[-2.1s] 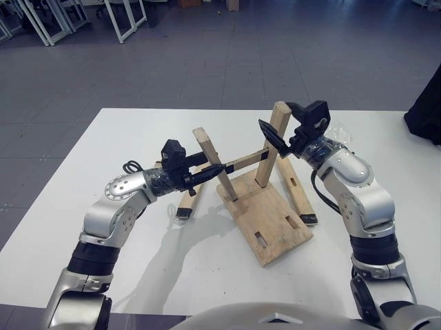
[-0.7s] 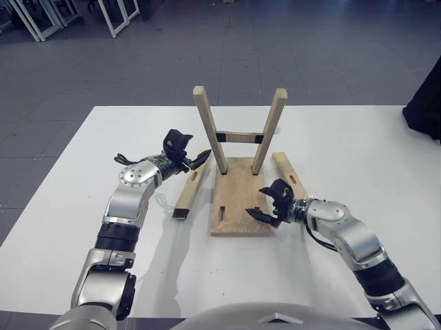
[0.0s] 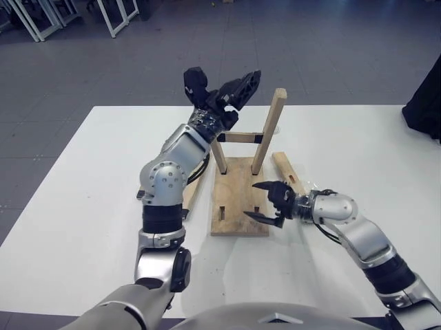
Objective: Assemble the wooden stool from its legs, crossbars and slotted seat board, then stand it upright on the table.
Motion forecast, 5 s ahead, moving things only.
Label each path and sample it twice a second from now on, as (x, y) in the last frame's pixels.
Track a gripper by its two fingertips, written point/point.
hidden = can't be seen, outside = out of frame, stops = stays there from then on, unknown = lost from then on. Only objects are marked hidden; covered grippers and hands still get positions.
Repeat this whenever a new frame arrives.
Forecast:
slotted wooden seat board: (240, 195) (240, 195) (236, 193) (232, 190) stops
wooden stool leg: (269, 132) (269, 132) (264, 130) (260, 128) stops
wooden crossbar with black ends: (240, 138) (240, 138) (236, 135) (232, 133) stops
wooden crossbar with black ends: (150, 179) (150, 179) (150, 179) (150, 179) (150, 179) (149, 177) (197, 158) (234, 145) (246, 149) (273, 155) (300, 160)
left gripper: (251, 74)/(260, 70) (243, 76)/(249, 77) (200, 106)/(214, 107) (158, 137)/(178, 138) (139, 178)/(157, 179) (138, 185)/(152, 185) (184, 165)/(195, 172) (219, 151)/(229, 164) (216, 152)/(227, 165) (202, 152)/(216, 164) (188, 151)/(205, 162)
right gripper: (243, 212)/(252, 186) (243, 220)/(250, 195) (246, 213)/(255, 188) (249, 206)/(259, 181) (247, 200)/(260, 177) (251, 188)/(266, 167) (246, 150)/(258, 140) (245, 122)/(254, 121) (260, 122)/(269, 122) (284, 130)/(292, 129) (307, 139)/(316, 137)

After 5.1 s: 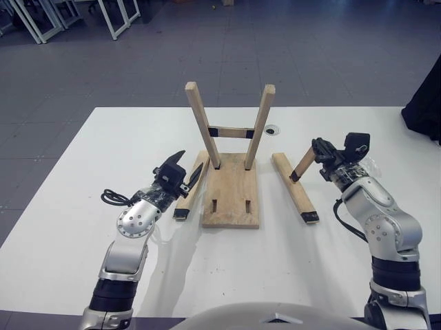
wooden stool leg: (295, 186) (295, 186) (295, 186) (295, 186) (295, 186) (295, 186) (295, 186) (295, 186) (295, 186) (294, 184) (292, 177)
left gripper: (185, 151)/(203, 162) (187, 151)/(205, 164) (189, 153)/(207, 166) (190, 150)/(208, 163) (191, 147)/(209, 160) (192, 145)/(210, 158) (194, 145)/(211, 159) (195, 145)/(212, 159) (189, 152)/(207, 164) stops
right gripper: (312, 140)/(320, 138) (306, 144)/(314, 142) (302, 146)/(310, 144) (299, 150)/(310, 148) (297, 154)/(310, 152) (296, 150)/(309, 148) (296, 134)/(309, 133) (296, 118)/(309, 117) (305, 177)/(322, 175) (289, 188)/(307, 183) (288, 187)/(305, 183)

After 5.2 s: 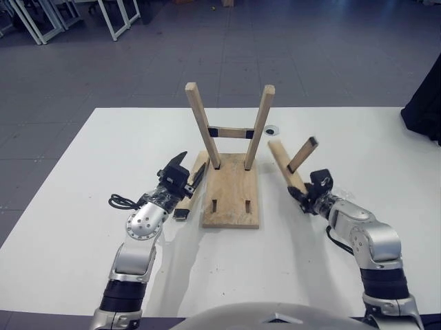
wooden crossbar with black ends: (302, 155) (311, 130) (280, 163) (274, 175) (241, 161) (222, 155) (225, 164) (227, 174) (229, 184) (229, 194) (228, 195)
wooden stool leg: (291, 175) (264, 149) (233, 185) (230, 197) (200, 176) (182, 164) (186, 170) (188, 176) (190, 182) (191, 188) (187, 192)
left gripper: (187, 151)/(205, 162) (213, 160)/(222, 172) (228, 168)/(230, 182) (230, 171)/(232, 182) (201, 155)/(207, 165) (186, 147)/(193, 160) (192, 154)/(198, 169) (197, 162)/(200, 178) (200, 170)/(201, 188) (201, 177)/(201, 198) (195, 181)/(196, 206)
right gripper: (288, 187)/(304, 183) (272, 176)/(284, 167) (251, 216)/(259, 198) (248, 227)/(255, 208) (252, 218)/(258, 199) (254, 212)/(260, 192) (251, 216)/(258, 193) (249, 219)/(257, 196) (246, 223)/(254, 198) (245, 226)/(253, 201) (245, 227)/(253, 202)

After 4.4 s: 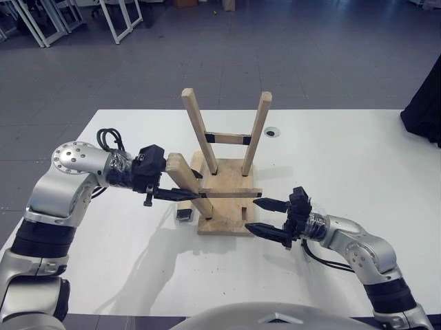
wooden stool leg: (192, 185) (191, 185) (191, 185) (191, 185) (191, 185) (192, 185) (192, 185) (191, 185) (187, 184) (170, 161) (153, 139)
left gripper: (203, 177)/(202, 196) (196, 180)/(197, 205) (178, 157)/(183, 190) (148, 76)/(159, 127) (185, 94)/(195, 139) (201, 142)/(215, 165) (175, 159)/(196, 165) (178, 188)/(196, 192) (177, 188)/(192, 192) (160, 174)/(176, 177) (142, 159)/(161, 162)
right gripper: (245, 225)/(253, 201) (245, 226)/(253, 202) (245, 227)/(254, 204) (246, 227)/(255, 203) (246, 225)/(255, 202) (246, 226)/(256, 202) (246, 227)/(257, 204) (245, 233)/(257, 210) (243, 237)/(256, 213) (250, 227)/(263, 205) (258, 218)/(269, 198)

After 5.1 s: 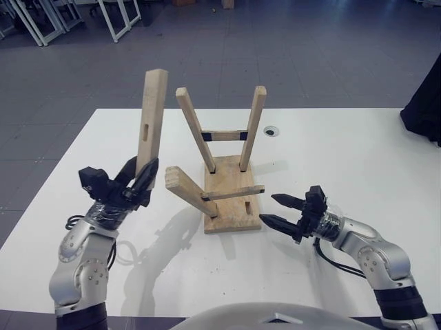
slotted wooden seat board: (231, 193) (231, 193) (231, 193) (231, 193) (231, 193) (231, 193) (231, 193) (231, 193) (229, 193) (224, 192) (222, 193)
wooden stool leg: (197, 131) (197, 131) (197, 131) (197, 131) (197, 131) (197, 131) (197, 131) (197, 131) (197, 131) (191, 130) (186, 132)
wooden stool leg: (252, 129) (252, 129) (252, 129) (252, 129) (252, 129) (252, 129) (252, 129) (252, 129) (252, 130) (247, 130) (242, 130)
wooden crossbar with black ends: (225, 135) (225, 135) (225, 135) (225, 135) (225, 135) (225, 135) (225, 135) (225, 135) (224, 136) (219, 136) (214, 136)
wooden crossbar with black ends: (233, 192) (233, 192) (233, 192) (233, 192) (233, 192) (233, 192) (233, 192) (233, 192) (229, 193) (224, 193) (221, 193)
wooden stool leg: (192, 192) (192, 192) (192, 192) (192, 192) (192, 192) (192, 192) (192, 192) (192, 192) (188, 192) (181, 191) (179, 193)
wooden stool leg: (150, 134) (192, 169) (251, 215) (246, 211) (249, 209) (256, 208) (264, 197) (274, 183) (278, 178) (271, 183) (266, 184)
left gripper: (139, 156)/(158, 159) (173, 186)/(189, 197) (220, 223)/(231, 246) (218, 220)/(226, 240) (221, 219)/(228, 239) (228, 219)/(235, 239) (231, 213)/(237, 234) (228, 218)/(234, 238) (227, 221)/(233, 240) (229, 222)/(237, 240) (235, 223)/(243, 240)
right gripper: (259, 216)/(271, 196) (263, 216)/(274, 197) (269, 214)/(280, 196) (289, 192)/(286, 179) (288, 186)/(279, 175) (276, 187)/(268, 177) (281, 179)/(275, 169) (283, 173)/(280, 158) (282, 175)/(280, 157) (273, 185)/(270, 165) (266, 189)/(263, 168)

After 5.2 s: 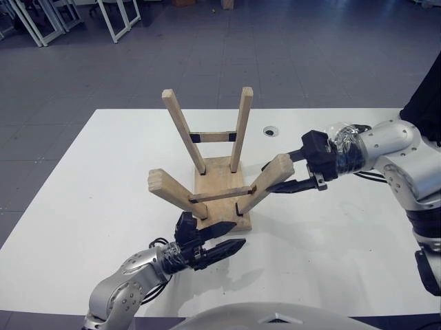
slotted wooden seat board: (222, 193) (222, 193) (222, 195) (222, 198) (221, 200) (226, 198) (235, 195) (240, 194) stops
wooden stool leg: (185, 133) (185, 133) (185, 134) (191, 134) (197, 133) (200, 133) (199, 134) (196, 137) stops
wooden stool leg: (241, 130) (241, 130) (241, 132) (247, 135) (253, 139) (256, 136) (254, 130) (250, 126) (248, 125) stops
wooden crossbar with black ends: (213, 137) (213, 137) (213, 139) (219, 140) (224, 142) (227, 140) (226, 138) (224, 137) stops
wooden crossbar with black ends: (220, 194) (220, 194) (219, 196) (216, 199) (212, 202) (221, 199) (242, 194) (259, 189) (261, 187) (262, 185) (263, 183)
wooden stool leg: (178, 195) (178, 195) (176, 196) (173, 195) (169, 195) (178, 194) (202, 195) (224, 198) (228, 197) (230, 196) (231, 194)
wooden stool leg: (265, 185) (262, 185) (258, 188) (255, 195) (252, 202) (261, 197) (281, 184) (293, 174) (294, 171) (294, 168) (294, 166)
left gripper: (237, 223)/(246, 240) (243, 226)/(253, 243) (243, 225)/(254, 242) (213, 231)/(226, 247) (184, 236)/(198, 252) (188, 229)/(200, 247) (211, 219)/(221, 239) (224, 217)/(234, 237) (224, 213)/(235, 231) (223, 208)/(234, 226) (221, 203)/(234, 222)
right gripper: (265, 190)/(261, 169) (262, 190)/(258, 170) (258, 193)/(254, 174) (262, 215)/(262, 193) (266, 237)/(271, 212) (265, 243)/(273, 219) (275, 238)/(282, 213) (276, 216)/(286, 183) (256, 159)/(280, 119) (254, 152)/(275, 113) (257, 157)/(271, 122)

